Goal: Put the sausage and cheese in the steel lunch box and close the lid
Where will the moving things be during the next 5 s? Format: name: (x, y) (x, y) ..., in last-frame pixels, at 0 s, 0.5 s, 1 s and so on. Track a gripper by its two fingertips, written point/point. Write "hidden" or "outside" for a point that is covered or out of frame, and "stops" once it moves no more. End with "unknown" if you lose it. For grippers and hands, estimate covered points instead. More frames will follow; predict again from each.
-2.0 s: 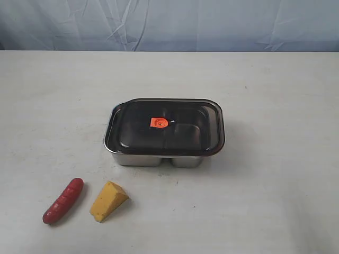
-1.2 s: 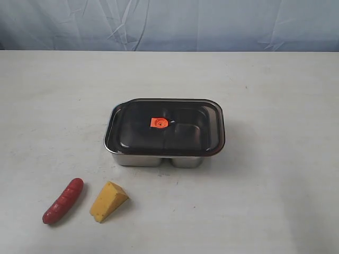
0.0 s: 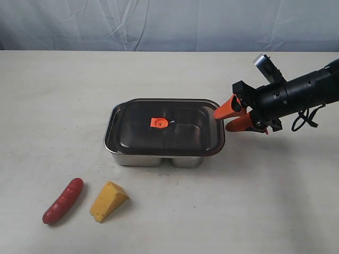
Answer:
tinted lid with orange valve: (169, 127) (169, 127) (164, 128) (175, 117) (184, 78) (285, 47) (274, 115) (261, 173) (253, 195) stops
robot's right gripper: (215, 115)/(229, 127) (207, 118)/(218, 128) (207, 123)/(212, 128) (216, 106)/(220, 110) (226, 58)/(230, 61) (316, 27)/(324, 23) (292, 100)/(296, 92) (255, 215)/(257, 203) (236, 237)/(244, 210) (206, 177)/(206, 177) (248, 148)/(248, 148)

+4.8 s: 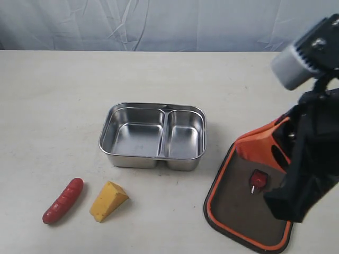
red sausage: (64, 201) (64, 201) (64, 201) (64, 201) (64, 201) (64, 201) (72, 172) (107, 123) (129, 121) (131, 133) (131, 133)
robot's left gripper: outside outside (11, 156)/(12, 156) (48, 180)/(59, 181) (51, 185)/(68, 193) (60, 198)/(77, 208) (58, 212)/(71, 220) (121, 102)/(134, 106) (125, 116)/(143, 123) (115, 134)/(115, 134) (110, 181)/(112, 183)
robot's right gripper: (232, 149)/(232, 149) (263, 143)/(263, 143) (283, 139)/(283, 139) (297, 156)/(297, 156) (297, 156)/(297, 156) (298, 156)/(298, 156) (298, 156)/(298, 156) (299, 154)/(299, 154) (299, 154)/(299, 154) (302, 158)/(302, 158) (302, 160)/(302, 160)

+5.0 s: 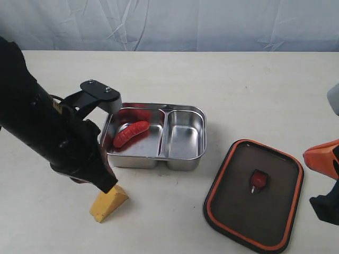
yellow cheese wedge: (109, 201) (109, 201) (110, 203) (112, 206) (128, 185) (164, 130) (180, 114) (182, 124) (183, 130) stops
robot's left gripper: (110, 181)/(112, 183) (96, 183)/(114, 199) (105, 195)/(121, 210) (111, 195)/(125, 208) (133, 160)/(148, 174) (171, 96)/(187, 107) (177, 121)/(192, 132) (167, 140)/(167, 140) (137, 114)/(138, 114) (112, 151)/(112, 151) (100, 171)/(100, 171)
robot's right gripper: (302, 160)/(302, 160) (302, 160)/(302, 160) (302, 161)/(302, 161) (302, 161)/(302, 161) (302, 161)/(302, 161) (303, 161)/(303, 161) (306, 157)/(306, 157) (327, 154)/(327, 154) (304, 140)/(304, 140) (287, 159)/(306, 156) (284, 174)/(303, 172)

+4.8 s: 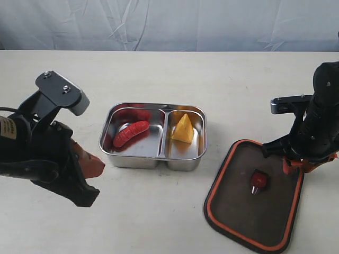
tinted lid with orange valve: (254, 195) (262, 198) (270, 201) (267, 181) (245, 161) (222, 152) (199, 145) (173, 146) (161, 125) (143, 71) (154, 76)
robot's left gripper: (101, 169)/(101, 169) (102, 172)/(102, 172) (116, 168)/(127, 173) (122, 148)/(146, 152) (141, 136)/(164, 136) (145, 134)/(168, 135) (151, 135)/(173, 137) (156, 134)/(163, 134) (148, 125)/(154, 126) (120, 63)/(126, 71) (135, 77)/(136, 87)
robot's right gripper: (285, 173)/(304, 170) (291, 176)/(300, 174) (298, 173)/(300, 173) (306, 142)/(308, 141) (286, 119)/(288, 119) (254, 112)/(256, 112) (237, 105)/(239, 105) (217, 100)/(219, 100) (210, 97)/(229, 94) (253, 52)/(273, 47) (253, 58)/(273, 53)

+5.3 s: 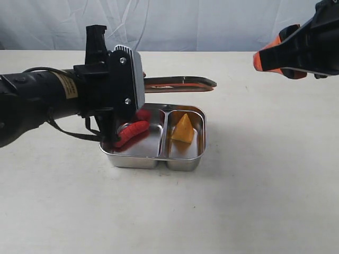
tinted lid with orange valve: (159, 85) (151, 85) (153, 96) (156, 107) (158, 113) (158, 114) (161, 121) (165, 131) stops
robot's left gripper: (143, 75)/(144, 85) (143, 76)/(144, 85) (147, 91)/(148, 100) (163, 102)/(164, 111) (155, 115)/(156, 124) (157, 123)/(158, 132) (163, 135)/(167, 156) (163, 137)/(167, 160) (162, 138)/(167, 160) (162, 138)/(167, 160) (153, 130)/(162, 161)
robot's right gripper: (254, 61)/(274, 56) (257, 65)/(277, 58) (257, 65)/(277, 59) (259, 65)/(279, 59) (259, 65)/(279, 59) (259, 65)/(279, 59) (259, 71)/(279, 65) (239, 113)/(258, 111) (228, 134)/(245, 137) (221, 138)/(237, 142) (228, 138)/(229, 138)

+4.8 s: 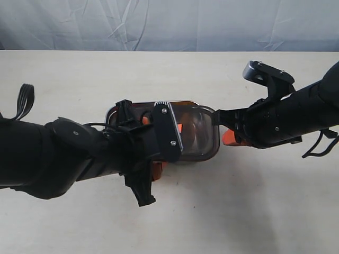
tinted lid with orange valve: (165, 133) (163, 132) (161, 131) (161, 130) (160, 128) (159, 127) (159, 128) (159, 131) stops
robot's left gripper: (158, 133)/(166, 164) (151, 130)/(161, 161) (148, 131)/(160, 161) (138, 128)/(152, 157) (137, 128)/(151, 156) (134, 123)/(148, 151) (134, 131)/(147, 161) (115, 122)/(129, 153) (64, 93)/(77, 105) (42, 100)/(42, 101) (40, 103)/(41, 104)
robot's right gripper: (226, 139)/(230, 140) (229, 137)/(229, 137) (229, 135)/(230, 135) (226, 150)/(226, 150) (218, 146)/(218, 146) (214, 142)/(214, 142) (214, 142)/(214, 142) (222, 145)/(222, 145) (227, 120)/(227, 120) (226, 133)/(226, 133) (227, 153)/(227, 153)

